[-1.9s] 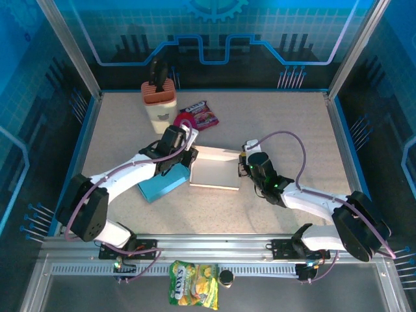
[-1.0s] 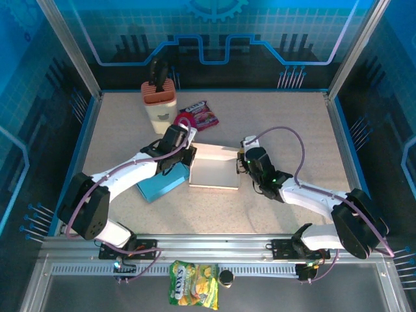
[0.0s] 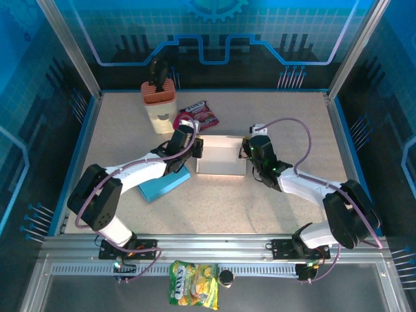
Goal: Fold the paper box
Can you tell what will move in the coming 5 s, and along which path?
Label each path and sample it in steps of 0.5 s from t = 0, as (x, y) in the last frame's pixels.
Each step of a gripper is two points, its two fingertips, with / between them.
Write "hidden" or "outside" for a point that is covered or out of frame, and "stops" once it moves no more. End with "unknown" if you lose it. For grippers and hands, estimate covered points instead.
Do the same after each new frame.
white paper box: (222, 155) (221, 159) (223, 168) (224, 172) (225, 176) (227, 181) (228, 181) (228, 178) (230, 176) (232, 177) (234, 179)
robot's left gripper: (199, 141)/(199, 141) (198, 150)/(199, 150) (201, 156)/(201, 156) (201, 157)/(201, 157) (201, 161)/(202, 161) (203, 168)/(204, 169) (203, 171)/(203, 171) (198, 175)/(207, 176) (194, 180)/(206, 180) (192, 173)/(204, 171) (208, 181)/(216, 180)
robot's right gripper: (247, 139)/(247, 139) (245, 149)/(246, 149) (242, 158)/(255, 159) (242, 170)/(258, 173) (249, 172)/(257, 181) (239, 169)/(243, 180) (238, 169)/(239, 173) (238, 173)/(238, 173) (241, 178)/(241, 179) (244, 183)/(244, 183) (246, 184)/(246, 184)

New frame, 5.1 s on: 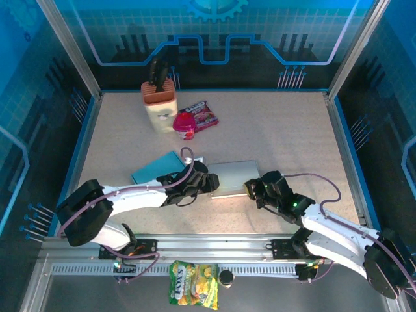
robot's left gripper: (208, 182)/(216, 181) (210, 185)/(213, 184) (204, 187)/(213, 185) (207, 189)/(213, 188) (209, 188)/(213, 187) (209, 187)/(213, 186) (210, 186)/(214, 186) (209, 185)/(212, 185) (210, 184)/(210, 184) stops
robot's right gripper: (246, 184)/(246, 185) (246, 185)/(246, 185) (247, 188)/(247, 189) (248, 190)/(249, 193) (256, 179)/(269, 190) (255, 173)/(268, 178) (254, 176)/(259, 177) (255, 177)/(257, 178) (253, 178)/(259, 180) (247, 173)/(259, 179) (243, 171)/(248, 175)

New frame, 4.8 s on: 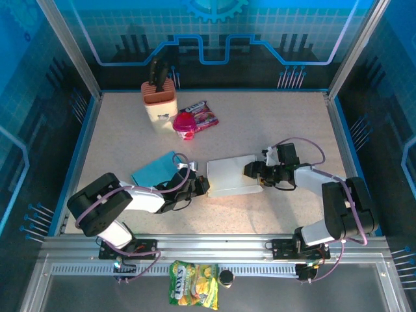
white paper box: (233, 176) (231, 173) (235, 167) (235, 169) (229, 175) (222, 181) (219, 190) stops
robot's left gripper: (208, 183)/(208, 183) (202, 184)/(206, 183) (217, 183)/(227, 195) (218, 174)/(225, 185) (221, 179)/(224, 186) (212, 185)/(215, 191) (207, 195)/(210, 200) (207, 192)/(210, 198) stops
robot's right gripper: (243, 173)/(252, 178) (242, 168)/(245, 171) (247, 163)/(249, 168) (247, 165)/(249, 170) (250, 162)/(254, 173) (266, 163)/(273, 173) (246, 178)/(257, 186) (238, 176)/(248, 184) (238, 179)/(243, 185) (252, 163)/(261, 166) (241, 174)/(250, 173)

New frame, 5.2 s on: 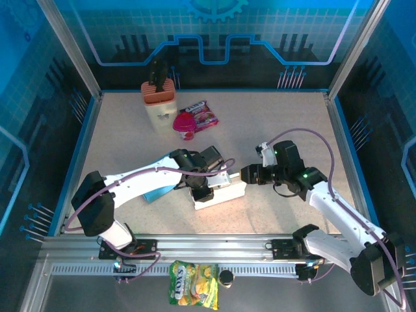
robot's left gripper: (206, 191)/(208, 197) (206, 191)/(208, 198) (206, 192)/(208, 198) (206, 192)/(208, 198) (206, 192)/(208, 198) (206, 192)/(208, 198) (206, 191)/(208, 197) (205, 189)/(208, 196) (204, 182)/(209, 194) (190, 175)/(197, 180) (183, 190)/(189, 192)

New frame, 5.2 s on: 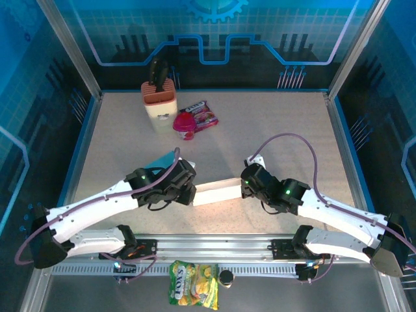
robot's left gripper: (186, 191)/(191, 193) (188, 189)/(191, 190) (188, 188)/(191, 189) (188, 187)/(191, 189) (188, 187)/(190, 187) (189, 186)/(189, 186) (190, 185)/(190, 185) (190, 185)/(191, 185) (188, 183)/(189, 183) stops

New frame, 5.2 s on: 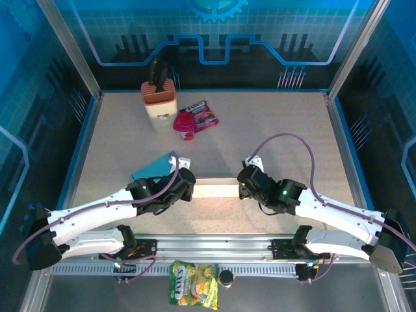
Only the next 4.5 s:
robot's left gripper: (187, 181)/(187, 181) (188, 181)/(188, 181) (188, 182)/(188, 182) (188, 183)/(188, 183) (188, 184)/(188, 184) (187, 184)/(188, 184) (188, 183)/(188, 183) (177, 181)/(187, 181) (181, 180)/(189, 178) (182, 182)/(188, 181)
robot's right gripper: (245, 180)/(245, 180) (245, 180)/(245, 180) (245, 180)/(245, 180) (241, 184)/(251, 183) (240, 180)/(250, 190) (237, 177)/(241, 190) (241, 177)/(243, 186) stops

